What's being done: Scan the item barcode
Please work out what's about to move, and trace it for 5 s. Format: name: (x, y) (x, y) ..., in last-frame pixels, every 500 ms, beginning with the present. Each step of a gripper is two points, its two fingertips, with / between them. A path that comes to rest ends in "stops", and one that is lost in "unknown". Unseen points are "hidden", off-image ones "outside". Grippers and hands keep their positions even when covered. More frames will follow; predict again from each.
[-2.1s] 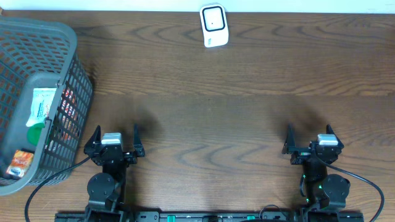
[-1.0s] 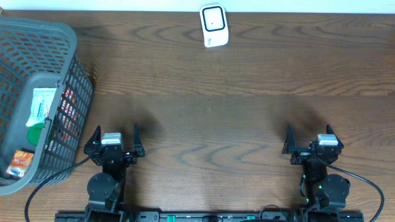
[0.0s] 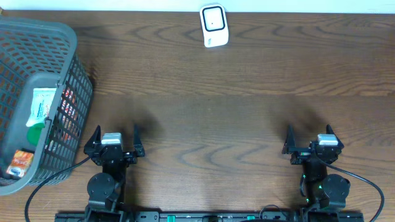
robot's left gripper: (99, 128)/(133, 126) (120, 124)/(152, 132) (115, 107)/(151, 117) (103, 90)/(143, 97) outside/(23, 56) outside/(14, 94) (16, 138)/(37, 111) (33, 149)/(51, 124) (43, 152)/(59, 129) (40, 147)/(53, 129) (9, 109)/(20, 85)

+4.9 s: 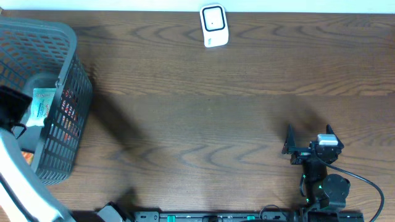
green-lidded jar: hidden (80, 64) (179, 93) (185, 110) (185, 114) stops
robot's left gripper: (9, 122)/(22, 100) (73, 75)/(83, 56) (168, 98)/(187, 85) (178, 120)/(191, 106) (180, 123)/(194, 108) (179, 126)/(194, 113) (166, 117)/(191, 103) (72, 56)/(104, 30) (6, 106)/(34, 81) (16, 121)/(46, 107) (29, 126)/(58, 117)

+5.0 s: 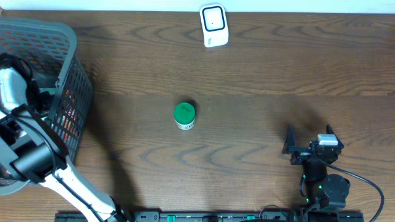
pale teal wipes packet: (41, 107) (41, 107) (41, 106) (29, 80) (24, 65) (46, 95) (54, 107) (54, 108) (52, 108) (46, 108) (42, 107)
robot's left gripper: (29, 126)/(58, 117) (40, 121)/(50, 119) (42, 119)/(44, 119) (25, 92)/(26, 92) (16, 75)/(17, 75) outside/(22, 63) (23, 108)/(54, 94) (38, 116)/(68, 108) (36, 118)/(65, 112) (24, 122)/(54, 115) (22, 121)/(50, 114)

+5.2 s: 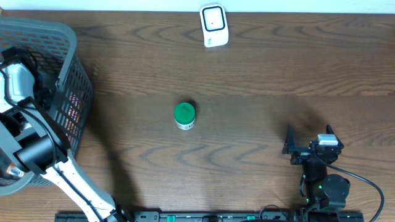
pale teal wipes packet: (40, 107) (39, 107) (38, 92) (37, 45) (171, 51) (251, 83) (258, 113) (256, 125) (252, 129) (249, 133) (249, 133)
robot's left gripper: (29, 119)/(44, 115) (33, 119)/(35, 119) (43, 98)/(45, 97) (29, 55)/(31, 54) (201, 50)/(204, 50) (259, 101)/(260, 102) (258, 124)/(259, 125) (246, 139)/(249, 141) (233, 101)/(252, 117) (82, 28)/(125, 18) (2, 133)/(17, 99)

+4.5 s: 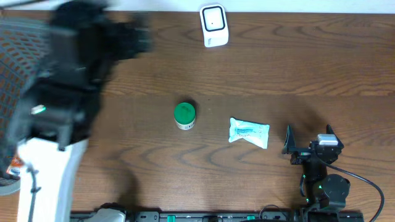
small orange pack: (20, 163) (20, 163) (20, 163) (20, 163) hidden hidden hidden hidden hidden (141, 119) (149, 128)
robot's left gripper: (82, 28)/(125, 18) (2, 133)/(17, 99) (7, 153)/(22, 126) (10, 160)/(27, 139) (13, 168)/(29, 147) (24, 164)/(25, 163) (15, 146)/(16, 144) (4, 83)/(4, 80) (119, 64)/(122, 63) (140, 111)/(142, 111) (145, 126)/(157, 122)

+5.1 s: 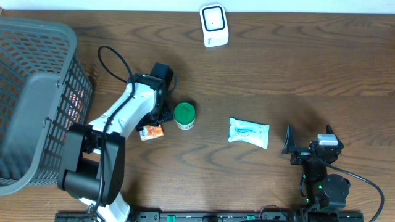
grey plastic basket: (35, 104) (35, 104) (35, 104) (35, 104) (35, 104) (37, 102) (40, 101) (46, 100) stops
red and black snack packet: (70, 118) hidden hidden (70, 118) (70, 118) (74, 118) (78, 118) (87, 120) (89, 120) stops
robot's left gripper: (139, 125)/(162, 119) (88, 60)/(123, 43) (3, 93)/(23, 58) (37, 101)/(54, 73) (49, 107)/(65, 81) (56, 102)/(74, 77) (64, 109)/(82, 85) (78, 114)/(97, 92) (78, 116)/(98, 95) (77, 117)/(97, 96) (78, 115)/(79, 114)

